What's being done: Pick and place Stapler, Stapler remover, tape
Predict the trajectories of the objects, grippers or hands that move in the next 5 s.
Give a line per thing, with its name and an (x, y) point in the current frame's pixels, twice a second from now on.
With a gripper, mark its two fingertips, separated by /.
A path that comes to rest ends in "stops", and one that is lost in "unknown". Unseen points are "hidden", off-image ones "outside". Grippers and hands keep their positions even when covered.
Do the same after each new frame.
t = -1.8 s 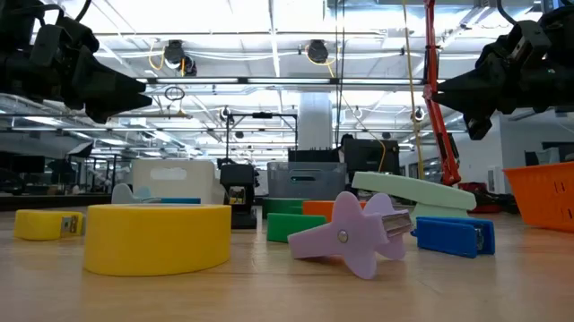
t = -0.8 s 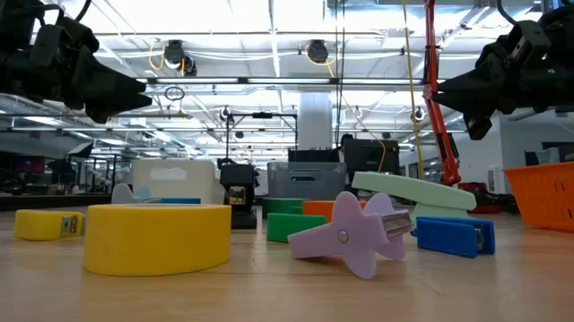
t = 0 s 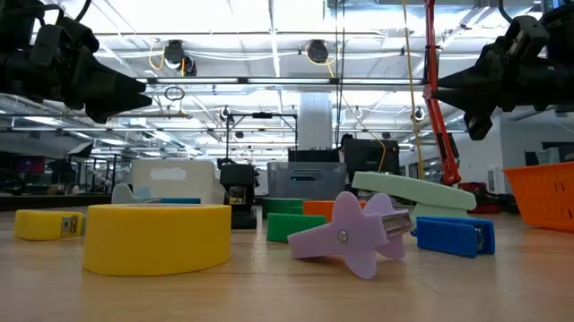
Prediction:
light green stapler: (416, 199) (416, 199) (416, 199) (416, 199) (416, 199) (416, 199) (416, 199) (416, 199) (416, 199) (416, 198) (397, 170)
robot's left gripper: (152, 100)/(145, 88) (153, 102)/(150, 91) (153, 100)/(147, 88) (153, 100)/(147, 88) (152, 102)/(148, 84) (153, 98)/(149, 75) stops
robot's right gripper: (434, 100)/(432, 110) (433, 82)/(430, 92) (439, 25)/(433, 37) (415, 32)/(409, 45) (423, 65)/(412, 73) (441, 131)/(423, 137) (445, 159)/(420, 171) (433, 181)/(418, 188) (450, 223)/(435, 223) (448, 225)/(440, 225) (451, 208)/(444, 208)

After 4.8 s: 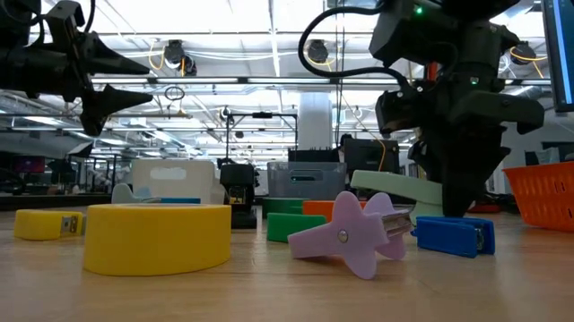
light green stapler: (415, 198) (369, 129) (323, 60) (307, 50) (311, 80) (314, 110) (307, 108) (298, 97) (289, 87) (283, 81) (278, 77)
robot's left gripper: (153, 97)/(150, 71) (154, 86)/(150, 60) (158, 65)/(151, 36) (197, 22)/outside (238, 24)/(243, 3) (271, 47)/(278, 34) (272, 66)/(280, 53) (256, 70)/(266, 57) (256, 66)/(264, 52) (260, 63)/(267, 49) (263, 62)/(269, 49)
robot's right gripper: (448, 222)/(441, 222) (433, 177)/(428, 179) (344, 85)/(343, 89) (322, 88)/(319, 89) (318, 102)/(317, 102) (333, 130)/(332, 130) (331, 128)/(329, 131) (320, 116)/(319, 121) (311, 109)/(310, 114) (303, 101)/(303, 107) (299, 96)/(299, 103)

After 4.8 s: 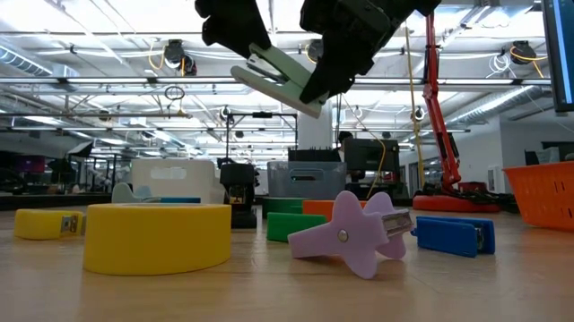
light green stapler: (280, 79) (275, 73) (258, 86) (241, 98) (221, 107) (199, 117) (192, 154) hidden hidden hidden hidden
robot's left gripper: (262, 63)/(269, 50) (264, 62)/(270, 48) (267, 59)/(269, 48) (249, 77)/(251, 69) (212, 86)/(218, 85) (191, 103)/(202, 104) (186, 144)/(199, 144) (193, 160)/(205, 160) (196, 173)/(209, 173) (195, 175)/(219, 173) (204, 137)/(226, 132)
robot's right gripper: (301, 98)/(301, 105) (295, 93)/(295, 99) (294, 92)/(294, 99) (294, 85)/(295, 99) (357, 110)/(352, 119) (419, 162)/(409, 164) (419, 165)/(410, 166) (405, 160)/(399, 163) (400, 158)/(395, 162) (393, 155)/(389, 160) (393, 155)/(389, 160)

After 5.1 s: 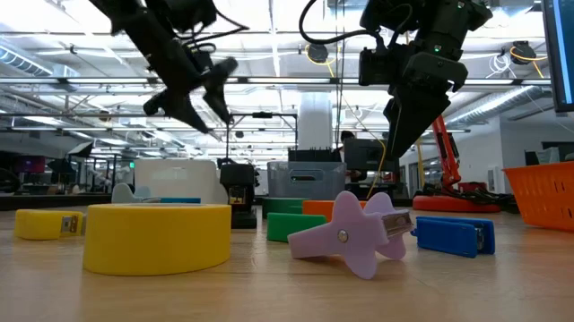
robot's left gripper: (211, 131)/(232, 121) (228, 77)/(243, 41) (224, 96)/(248, 76) (234, 135)/(264, 123) (230, 137)/(261, 127) (233, 143)/(264, 133) (244, 151)/(276, 140) (231, 173)/(265, 165) (228, 177)/(262, 170) (218, 181)/(252, 177) (219, 181)/(253, 176)
robot's right gripper: (393, 155)/(389, 160) (393, 156)/(388, 160) (393, 156)/(388, 160) (387, 153)/(378, 156) (393, 100)/(385, 113) (425, 71)/(414, 89) (435, 75)/(424, 93) stops

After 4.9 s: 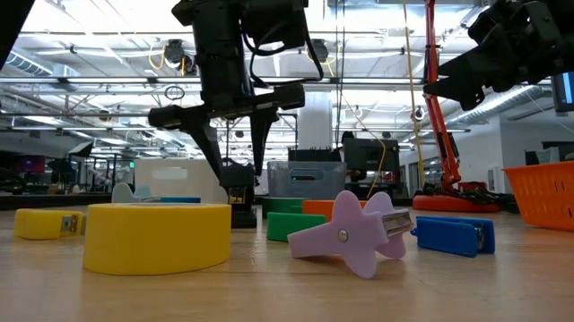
black stapler: (239, 196) (236, 193) (233, 189) (230, 186) (200, 108) (181, 102) (181, 137) (184, 159) (181, 170) (180, 173) (180, 175)
robot's left gripper: (220, 181)/(253, 176) (217, 200)/(252, 197) (214, 197)/(245, 195) (222, 186)/(244, 184) (211, 80)/(227, 74) (177, 93)/(190, 94) (191, 135)/(202, 138) (182, 158)/(193, 161) (182, 163)/(193, 166) (179, 173)/(190, 175) (181, 173)/(193, 175)

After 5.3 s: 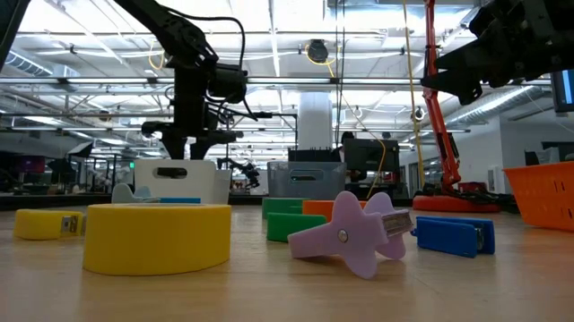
robot's left gripper: (181, 173)/(193, 175) (174, 169)/(199, 174) (178, 131)/(203, 129) (194, 100)/(216, 90) (187, 108)/(206, 93) (172, 112)/(202, 108) (174, 130)/(200, 132) (178, 163)/(202, 168) (175, 169)/(200, 174) (185, 170)/(196, 172) (182, 169)/(189, 171)

